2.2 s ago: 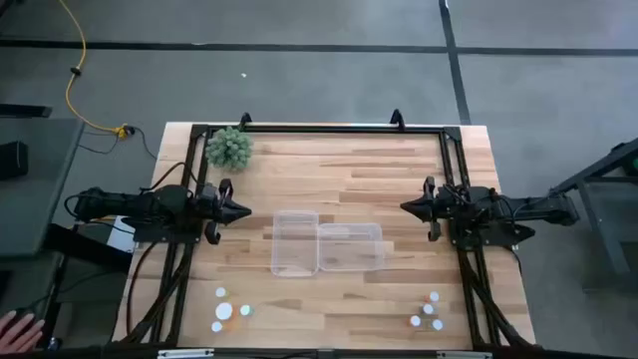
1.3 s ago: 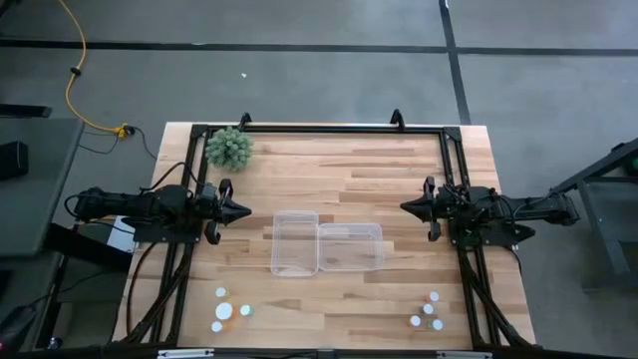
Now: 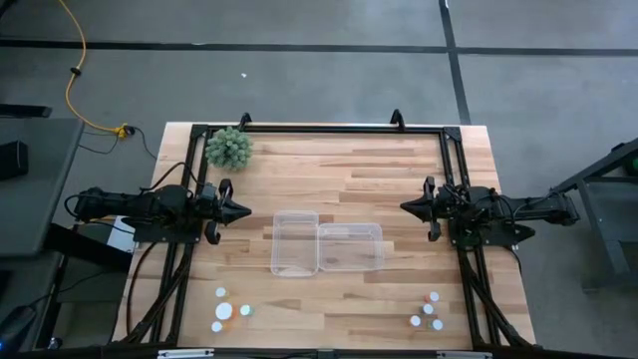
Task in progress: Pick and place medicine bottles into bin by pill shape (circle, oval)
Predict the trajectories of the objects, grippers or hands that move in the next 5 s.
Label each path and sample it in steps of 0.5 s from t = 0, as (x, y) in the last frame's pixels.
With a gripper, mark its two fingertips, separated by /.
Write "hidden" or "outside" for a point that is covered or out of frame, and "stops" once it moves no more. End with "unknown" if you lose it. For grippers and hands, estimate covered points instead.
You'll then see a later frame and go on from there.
robot's left gripper: (251, 214)/(251, 214) (251, 214)/(251, 214) (251, 214)/(251, 214) (251, 213)/(251, 214) (251, 214)/(251, 214) (242, 196)/(242, 197) (244, 180)/(244, 180) (258, 177)/(258, 177) stops
robot's right gripper: (399, 206)/(399, 206) (399, 206)/(399, 206) (399, 206)/(399, 206) (416, 185)/(416, 185) (389, 185)/(389, 185) (374, 181)/(374, 181) (375, 181)/(375, 181) (375, 185)/(375, 185) (378, 179)/(377, 178) (368, 193)/(367, 179) (373, 238)/(374, 222)

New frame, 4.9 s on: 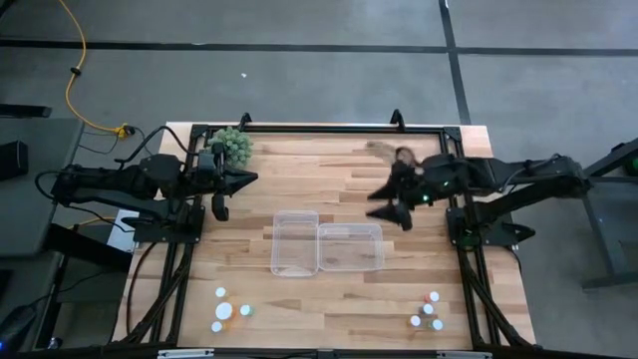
robot's right gripper: (366, 220)/(367, 205) (412, 298)/(429, 288) (423, 320)/(446, 314) (418, 318)/(439, 314) (422, 312)/(439, 309) (421, 311)/(437, 308) (420, 308)/(438, 305) (420, 309)/(439, 307) (418, 314)/(437, 311) stops

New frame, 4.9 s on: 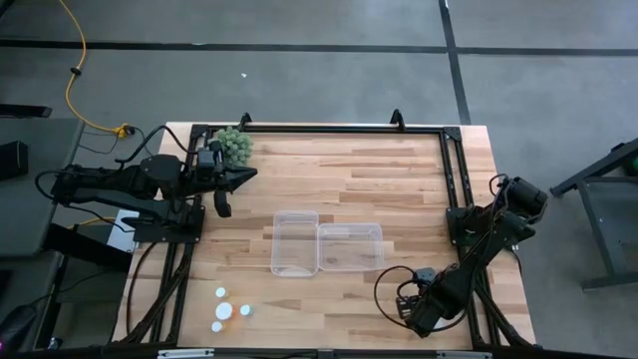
robot's right gripper: (421, 312)/(432, 310) (423, 312)/(432, 311) (423, 312)/(432, 311) (423, 314)/(430, 312) (425, 308)/(432, 307) (396, 277)/(401, 275) (358, 233)/(360, 228) (362, 231)/(365, 225) (367, 241)/(369, 235) (369, 238)/(370, 232) (374, 244)/(375, 237)

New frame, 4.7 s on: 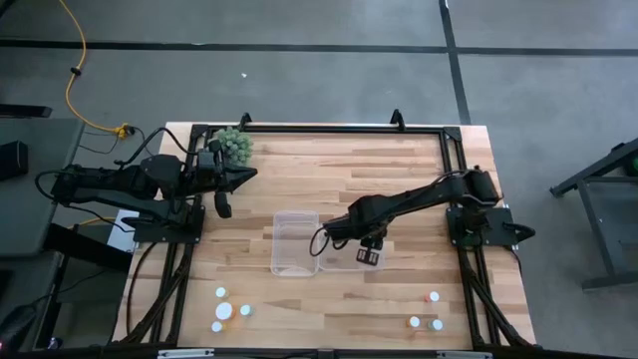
robot's left gripper: (258, 171)/(258, 171) (258, 171)/(258, 171) (258, 171)/(258, 171) (258, 171)/(258, 171) (258, 171)/(258, 171) (258, 172)/(258, 172) (258, 171)/(259, 174) (258, 170)/(259, 174) (258, 170)/(259, 174) (259, 166)/(262, 182) (263, 175)/(262, 199)
robot's right gripper: (374, 242)/(376, 235) (375, 245)/(376, 239) (374, 246)/(376, 237) (373, 253)/(376, 236) (356, 233)/(361, 216) (354, 204)/(357, 186) (354, 201)/(357, 182) (378, 195)/(378, 194) (392, 183)/(392, 183) stops

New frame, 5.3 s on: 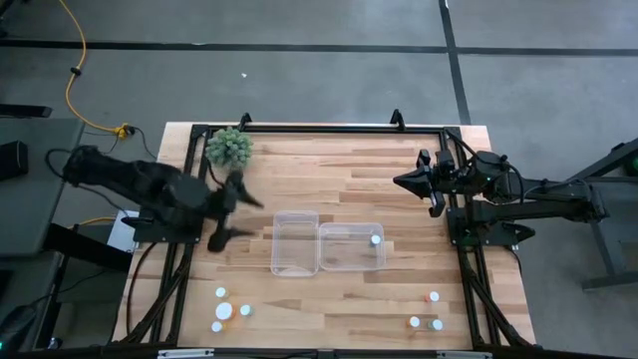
robot's left gripper: (263, 212)/(257, 238) (229, 292)/(210, 313) (229, 303)/(210, 319) (231, 304)/(211, 318) (234, 301)/(214, 315) (233, 304)/(213, 317) (234, 305)/(214, 318) (234, 306)/(214, 319) (235, 306)/(219, 316) (233, 307)/(220, 315) (235, 299)/(223, 309)

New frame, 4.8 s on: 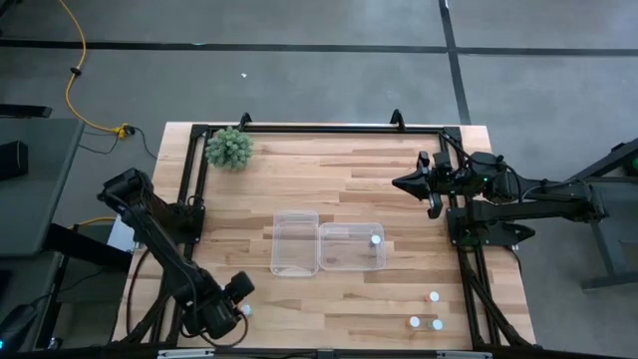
large orange pill bottle with white cap: hidden hidden (257, 241) (285, 222) (308, 208) (312, 209) (315, 210) stops
robot's left gripper: (235, 305)/(222, 314) (229, 282)/(218, 293) (259, 229)/(253, 244) (292, 197)/(291, 211) (305, 197)/(304, 211) (304, 199)/(304, 212) (311, 201)/(310, 215) stops
robot's right gripper: (391, 182)/(391, 182) (391, 182)/(391, 182) (384, 183)/(384, 183) (355, 199)/(355, 198) (330, 216)/(331, 199) (315, 221)/(317, 201) (308, 220)/(310, 200) (309, 220)/(310, 205) stops

